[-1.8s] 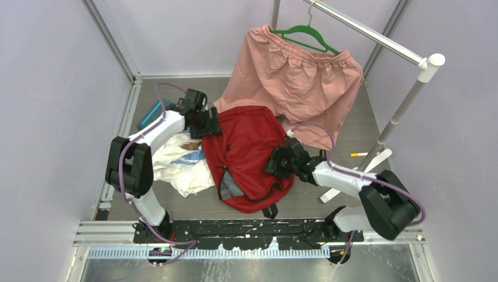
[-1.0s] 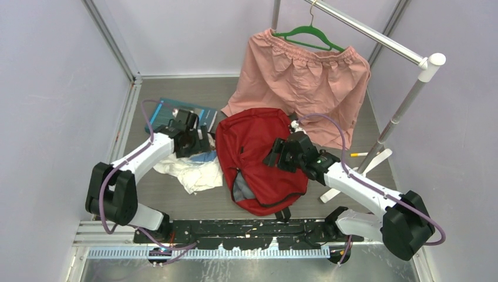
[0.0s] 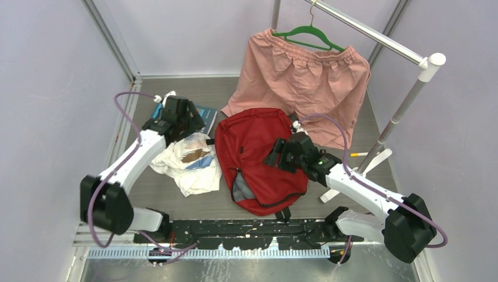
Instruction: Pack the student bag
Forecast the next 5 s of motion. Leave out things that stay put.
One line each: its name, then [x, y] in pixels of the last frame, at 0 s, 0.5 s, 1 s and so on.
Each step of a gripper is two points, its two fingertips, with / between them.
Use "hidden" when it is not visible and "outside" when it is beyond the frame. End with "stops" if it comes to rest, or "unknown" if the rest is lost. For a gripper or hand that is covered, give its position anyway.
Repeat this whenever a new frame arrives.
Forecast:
teal book: [181, 119] [181, 119] [182, 119] [181, 119] [180, 122] [179, 123] [179, 123] [181, 121] [191, 118] stops
white printed cloth: [190, 164] [191, 166] [191, 165] [191, 167] [178, 179] [170, 188] stops
robot's left gripper: [187, 133]/[202, 124] [179, 163]/[194, 154] [163, 151]/[176, 139] [194, 153]/[209, 146] [167, 179]/[179, 166] [165, 155]/[179, 142] [180, 152]/[191, 139] [188, 142]/[189, 141] [182, 133]/[182, 133] [174, 148]/[192, 141] [188, 141]/[204, 152]

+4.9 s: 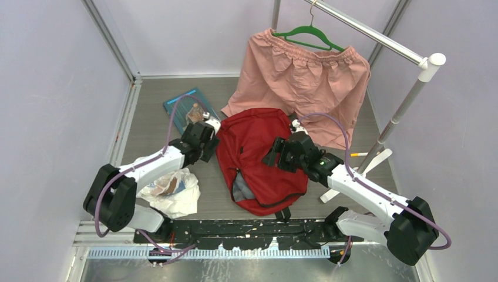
teal book: [192, 117] [192, 116] [190, 114] [180, 110] [191, 117] [202, 125] [204, 127] [223, 121] [247, 113] [308, 114] [325, 130]
robot's left gripper: [187, 142]/[204, 151] [192, 135]/[202, 150] [195, 136]/[197, 140] [186, 130]/[186, 130] [185, 127]/[186, 127] [205, 149]/[205, 149] [208, 150]/[208, 151] [208, 151]/[210, 152] [196, 140]/[209, 147] [241, 169]/[251, 189] [268, 185]/[278, 206]
robot's right gripper: [263, 160]/[277, 164] [263, 160]/[277, 164] [263, 160]/[277, 164] [263, 160]/[277, 164] [251, 137]/[268, 144] [223, 121]/[240, 130] [206, 132]/[227, 135] [205, 140]/[210, 140] [239, 134]/[241, 134] [324, 141]/[326, 141] [344, 156]/[346, 157]

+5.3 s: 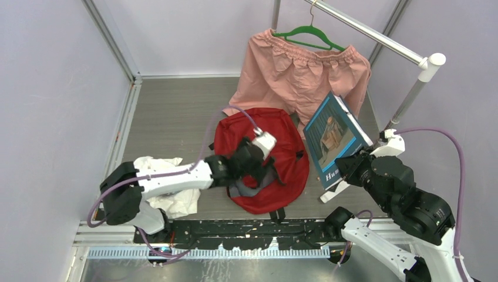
red backpack: [261, 160] [255, 158] [248, 156] [240, 155] [233, 154] stops
teal book: [337, 141] [329, 140] [320, 139] [317, 138] [315, 138] [314, 139] [294, 153] [266, 174] [255, 169] [242, 151] hidden
robot's left gripper: [248, 154]/[265, 167] [243, 143]/[260, 148] [204, 152]/[222, 148] [231, 149]/[250, 161] [240, 185]/[251, 204] [235, 182]/[235, 183] [216, 130]/[216, 130] [221, 112]/[222, 112] [221, 113]/[221, 113] [226, 130]/[226, 130] [233, 137]/[235, 138]
robot's right gripper: [337, 159]/[339, 159] [326, 156]/[328, 157] [321, 155]/[323, 156] [317, 153]/[319, 154] [317, 154]/[319, 155] [317, 155]/[319, 156] [298, 166]/[300, 167] [277, 190]/[278, 190] [269, 180]/[270, 181] [254, 154]/[255, 155] [228, 147]/[236, 155]

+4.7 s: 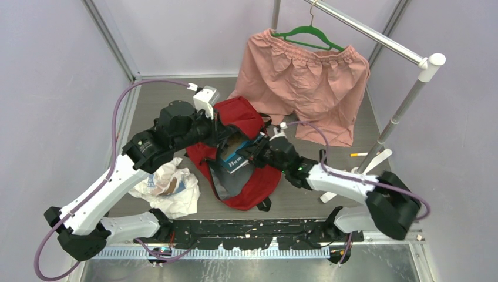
red backpack: [234, 153] [235, 154] [235, 154] [235, 154] [235, 154] [238, 156] [245, 159] [246, 159] [239, 157] [235, 155] [234, 155]
robot's left gripper: [230, 131]/[231, 131] [222, 134]/[235, 139] [189, 152]/[206, 155] [196, 167]/[206, 171] [204, 169]/[205, 169] [219, 182]/[219, 182] [225, 184]/[241, 191] [198, 172]/[211, 170] [193, 144]/[207, 142] [197, 180]/[211, 180] [205, 185]/[206, 185]
robot's right gripper: [239, 151]/[240, 153] [236, 152]/[247, 161] [281, 172]/[296, 180] [294, 172]/[312, 180] [294, 172]/[312, 180] [292, 171]/[310, 179] [284, 174]/[304, 179] [276, 180]/[285, 181] [250, 161]/[261, 162] [263, 163]/[277, 164] [264, 165]/[279, 167]

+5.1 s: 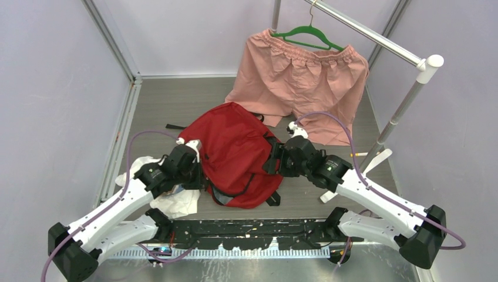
robot's left gripper: [206, 184]/[207, 184] [208, 188]/[208, 188] [207, 187]/[208, 187] [198, 186]/[210, 185] [204, 186]/[210, 186] [210, 185]/[210, 185] [220, 199]/[221, 199] [251, 212]/[255, 214] [216, 191]/[233, 192] [214, 195]/[232, 190] [217, 197]/[235, 192]
robot's right gripper: [263, 167]/[279, 168] [268, 168]/[285, 172] [269, 169]/[269, 169] [258, 138]/[258, 138] [258, 140]/[258, 140] [258, 141]/[258, 141] [258, 144]/[258, 144] [270, 154]/[287, 158] [274, 175]/[288, 174] [248, 216]/[259, 210] [246, 212]/[255, 207]

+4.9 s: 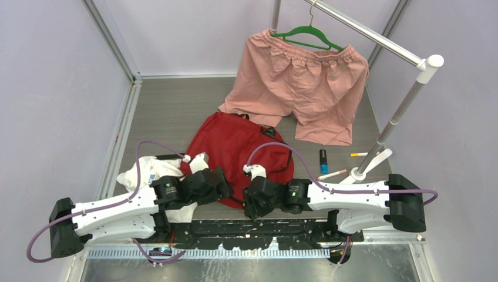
red backpack: [240, 162] [240, 162] [240, 162] [240, 162] [240, 162] [239, 162] [228, 160] stops
robot's left gripper: [215, 196]/[232, 190] [224, 200]/[242, 195] [230, 199]/[240, 195] [232, 196]/[237, 194] [234, 195]/[235, 195] [233, 195]/[234, 195] [205, 184]/[206, 183] [197, 182]/[197, 181] [210, 173]/[225, 176] [246, 188]/[260, 204] [254, 187]/[259, 193]
robot's right gripper: [246, 213]/[254, 209] [254, 201]/[262, 199] [252, 205]/[260, 202] [248, 213]/[256, 210] [249, 207]/[255, 205] [250, 209]/[250, 209] [265, 201]/[265, 201] [268, 185]/[268, 185] [273, 187]/[273, 187] stops

